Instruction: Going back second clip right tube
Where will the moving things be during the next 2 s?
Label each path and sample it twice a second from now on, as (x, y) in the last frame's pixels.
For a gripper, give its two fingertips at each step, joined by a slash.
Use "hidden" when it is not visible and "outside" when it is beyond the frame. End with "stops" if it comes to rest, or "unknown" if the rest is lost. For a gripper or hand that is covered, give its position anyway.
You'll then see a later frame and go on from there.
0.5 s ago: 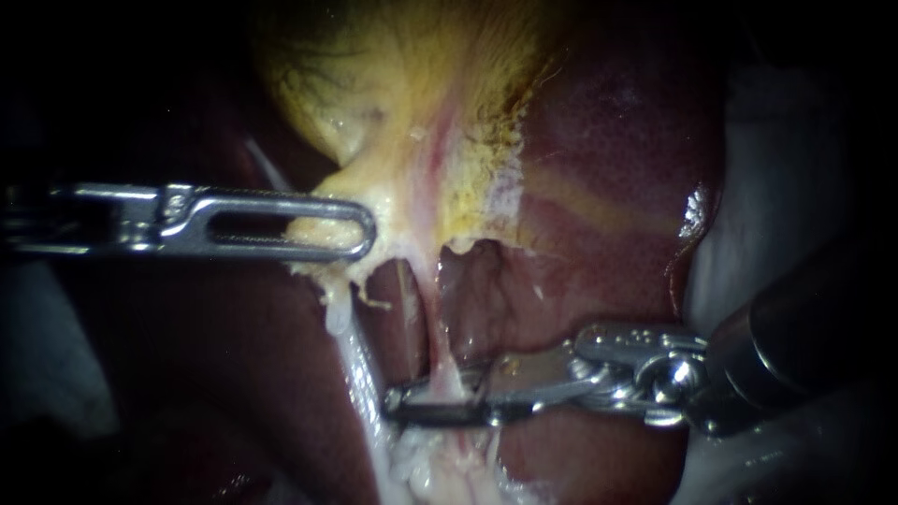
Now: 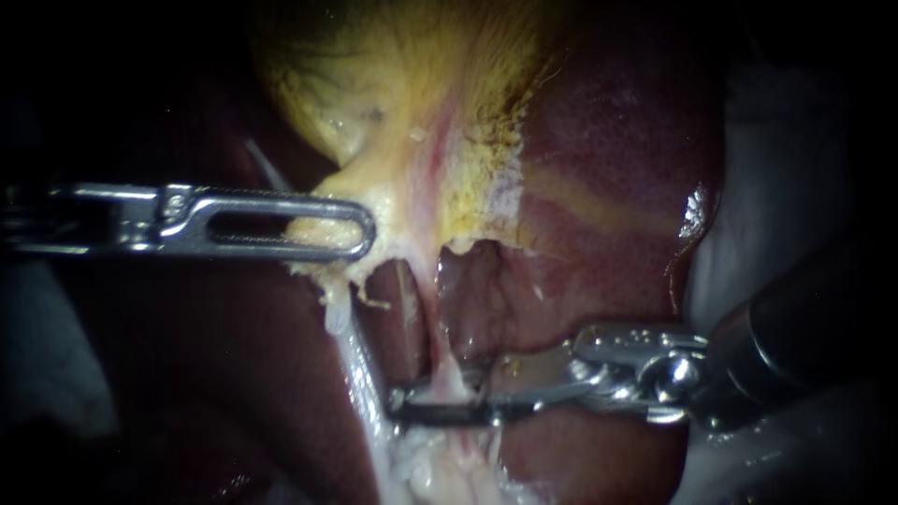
white surgical clip: (441, 396) (463, 389) (460, 394) (441, 391) (441, 391)
right gripper: (393, 394)/(391, 414) (429, 346)/(418, 426) (478, 330)/(478, 417) (522, 268)/(521, 362) (547, 219)/(547, 318)

